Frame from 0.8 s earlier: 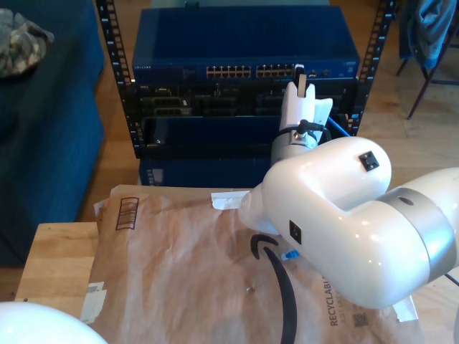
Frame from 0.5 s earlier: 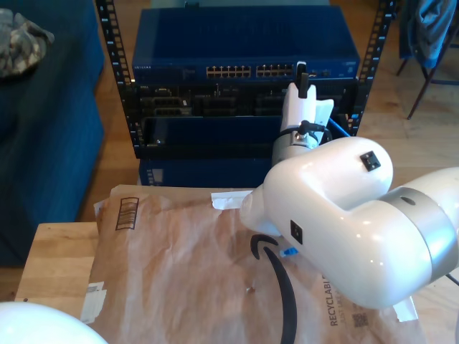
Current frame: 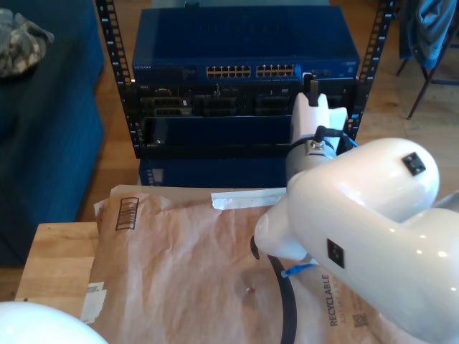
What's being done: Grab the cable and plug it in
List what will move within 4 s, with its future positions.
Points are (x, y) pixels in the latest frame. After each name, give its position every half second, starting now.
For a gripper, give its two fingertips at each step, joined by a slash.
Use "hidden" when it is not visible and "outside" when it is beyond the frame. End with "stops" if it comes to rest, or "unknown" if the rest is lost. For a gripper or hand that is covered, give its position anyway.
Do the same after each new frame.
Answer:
robot's right gripper: (306, 82)/(303, 101) (340, 87)/(335, 119) (453, 101)/(454, 149) outside outside outside outside outside outside

